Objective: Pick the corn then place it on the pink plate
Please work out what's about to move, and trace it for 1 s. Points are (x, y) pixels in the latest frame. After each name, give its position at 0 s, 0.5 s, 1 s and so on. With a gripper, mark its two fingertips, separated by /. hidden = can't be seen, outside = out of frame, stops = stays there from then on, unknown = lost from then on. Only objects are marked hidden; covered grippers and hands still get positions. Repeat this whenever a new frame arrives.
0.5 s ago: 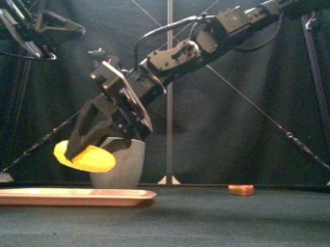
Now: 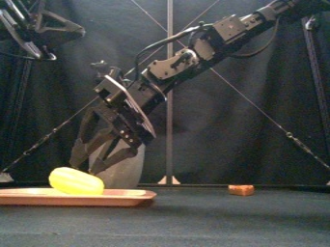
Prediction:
yellow corn: (76, 182) (40, 185) (39, 185)
right gripper: (73, 167)/(92, 174) (114, 80)/(124, 96) (186, 10)/(182, 34)

